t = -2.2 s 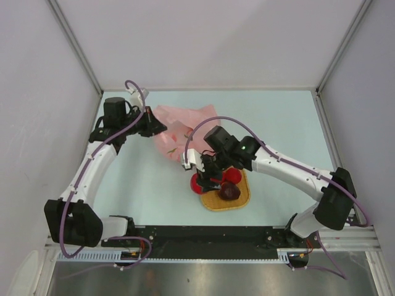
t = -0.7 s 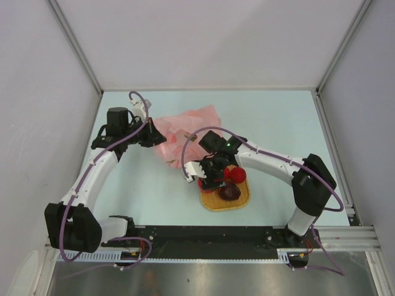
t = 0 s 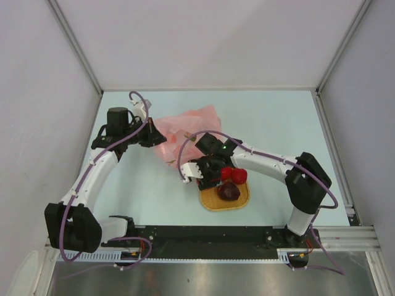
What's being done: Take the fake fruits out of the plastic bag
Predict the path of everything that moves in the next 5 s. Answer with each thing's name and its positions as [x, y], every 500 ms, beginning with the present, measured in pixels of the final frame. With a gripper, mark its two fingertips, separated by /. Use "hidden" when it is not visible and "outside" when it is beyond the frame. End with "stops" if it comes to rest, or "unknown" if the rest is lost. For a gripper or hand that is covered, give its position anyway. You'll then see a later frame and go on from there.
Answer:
pink plastic bag: [187, 136] [187, 137] [188, 138] [187, 138] [180, 141] [174, 144] [176, 145] [178, 142] stops
orange: hidden hidden hidden hidden hidden hidden [183, 133] [183, 131] [183, 132] [179, 138] [200, 148]
leafy red berry sprig: [191, 136] hidden hidden hidden hidden hidden [182, 148] [182, 145] [182, 146] hidden hidden
robot's left gripper: [166, 139]/[166, 139] [166, 139]/[166, 139] [166, 139]/[166, 139] [163, 140]/[163, 140] [148, 143]/[148, 143] [134, 150]/[134, 150] [153, 157]/[153, 157] [159, 151]/[159, 151] [159, 148]/[159, 148] [160, 139]/[160, 139] [160, 134]/[160, 134]
robot's right gripper: [208, 187]/[202, 172] [206, 188]/[199, 168] [182, 163]/[184, 142] [171, 141]/[177, 132] [164, 165]/[169, 155] [168, 150]/[175, 136] [177, 131]/[189, 116] [179, 126]/[192, 111] [178, 136]/[188, 124] [175, 143]/[181, 129] [188, 156]/[190, 139]

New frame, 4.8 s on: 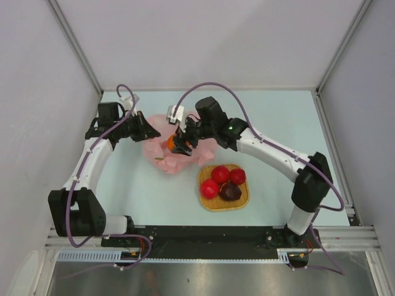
pink plastic bag: [179, 142] [182, 144] [181, 144] [181, 144] [181, 144] [181, 144] [179, 141] [165, 110] [160, 111] [163, 140] [159, 139]
bright red apple: [209, 189] [209, 189] [208, 188] [205, 183] stops
orange: [176, 143] [237, 159] [256, 188] [248, 190] [245, 191] stops
leafy red berry sprig: hidden [185, 145] [185, 145] [185, 145] [185, 145] [185, 145] [185, 146] hidden [160, 107] hidden [158, 140]
robot's left gripper: [160, 134]/[160, 134] [158, 132]/[158, 132] [157, 133]/[157, 133] [157, 134]/[157, 134] [157, 134]/[157, 134] [158, 135]/[158, 135] [158, 132]/[158, 132] [141, 89]/[141, 89] [142, 131]/[142, 131] [150, 153]/[150, 153] [147, 146]/[147, 146]
robot's right gripper: [173, 150]/[176, 133] [235, 167]/[240, 150] [249, 199]/[252, 183] [240, 197]/[242, 181] [237, 199]/[240, 180] [237, 187]/[241, 166] [180, 149]/[183, 133] [164, 118]/[172, 105] [174, 151]/[178, 134] [170, 151]/[177, 135] [165, 164]/[169, 150]

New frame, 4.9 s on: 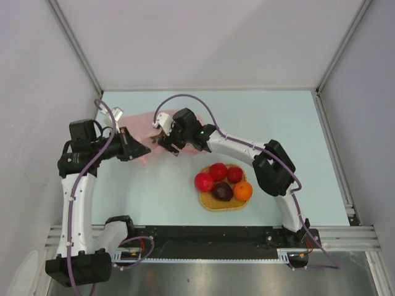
pink plastic bag: [159, 136] [157, 154] [160, 154] [160, 154] [160, 155] [160, 146] [158, 148] [156, 151] [156, 153] [155, 152] [160, 151]
green starfruit: hidden hidden hidden hidden hidden hidden [168, 144] [166, 143] [161, 153] [175, 169] [203, 186]
leafy red berry sprig: [159, 138] [156, 152] [155, 154] [153, 152] [152, 152] [154, 149] [154, 150] [153, 150] [153, 155] [155, 154] [156, 154]
robot's left gripper: [150, 149]/[150, 149] [147, 157]/[147, 157] [141, 153]/[141, 153] [142, 155]/[142, 155] [143, 148]/[143, 148] [139, 156]/[139, 156] [144, 164]/[144, 164] [143, 164]/[143, 164] [144, 155]/[144, 155] [144, 150]/[144, 150] [144, 151]/[144, 151]
robot's right gripper: [167, 150]/[174, 134] [167, 175]/[168, 159] [164, 173]/[165, 157] [159, 155]/[161, 146] [158, 159]/[159, 155] [170, 153]/[177, 143] [159, 145]/[171, 131] [162, 145]/[168, 137] [153, 156]/[156, 147] [180, 175]/[180, 163] [219, 196]/[217, 184]

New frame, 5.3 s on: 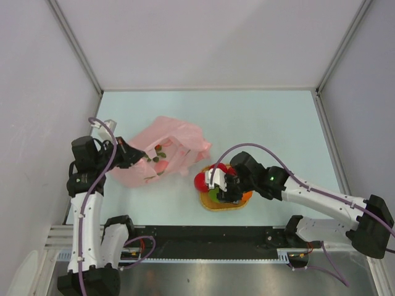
green starfruit: [217, 195] [212, 198] stops
robot's left gripper: [144, 152]/[144, 152] [145, 157]/[145, 157] [145, 159]/[145, 159] [145, 159]/[145, 159] [146, 158]/[146, 158] [146, 157]/[146, 157] [146, 157]/[146, 157] [142, 156]/[142, 156] [139, 170]/[139, 170] [137, 172]/[137, 172] [142, 171]/[142, 171]
robot's right gripper: [220, 200]/[219, 189] [212, 203]/[213, 192] [209, 205]/[210, 194] [208, 201]/[210, 190] [209, 206]/[211, 192] [210, 207]/[214, 190] [207, 200]/[211, 181] [170, 164]/[175, 152] [160, 199]/[162, 187] [161, 169]/[164, 162] [156, 165]/[168, 154]

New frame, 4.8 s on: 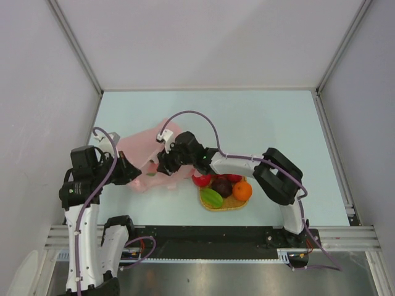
pink plastic bag: [157, 156] [159, 156] [156, 154] [154, 153] [152, 154] [150, 155] stops
leafy red berry sprig: [157, 160] [152, 158] [151, 157] [150, 158] [152, 163] [159, 168] [169, 173] [214, 190] [227, 195] stops
robot's left gripper: [140, 171]/[140, 171] [145, 172]/[145, 172] [148, 176]/[148, 176] [147, 175]/[147, 175] [145, 163]/[145, 163] [144, 155]/[144, 155] [146, 154]/[146, 154] [143, 149]/[143, 149] [141, 149]/[141, 149] stops
robot's right gripper: [158, 169]/[163, 161] [154, 163]/[167, 152] [146, 154]/[154, 147] [150, 154]/[150, 154] [150, 162]/[150, 162] [166, 173]/[166, 173] [170, 169]/[170, 169] [220, 182]/[220, 182] [234, 195]/[234, 195] [234, 187]/[234, 187] [231, 187]/[230, 186]

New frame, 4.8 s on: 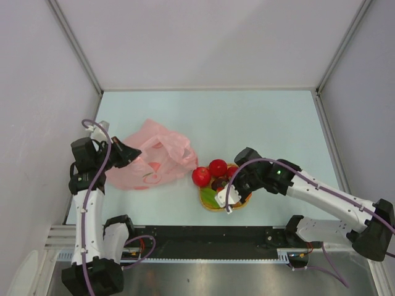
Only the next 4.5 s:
pink plastic bag: [151, 157] [151, 157] [151, 157] [151, 157] [151, 157] [146, 153] [140, 147] [140, 141] [139, 144] [138, 146]
robot's left gripper: [140, 151]/[140, 151] [139, 151]/[139, 151] [139, 152]/[139, 152] [138, 152]/[138, 152] [139, 152]/[139, 152] [139, 152]/[139, 152] [125, 112]/[125, 112] [125, 131]/[131, 130] [106, 129]/[130, 129] [108, 139]/[132, 141]
robot's right gripper: [230, 186]/[230, 185] [232, 189]/[230, 187] [234, 192]/[228, 186] [235, 192]/[228, 185] [231, 180]/[226, 169] [237, 141]/[249, 128] [259, 136]/[281, 133] [259, 135]/[281, 134] [268, 143]/[290, 142] [270, 145]/[293, 144]

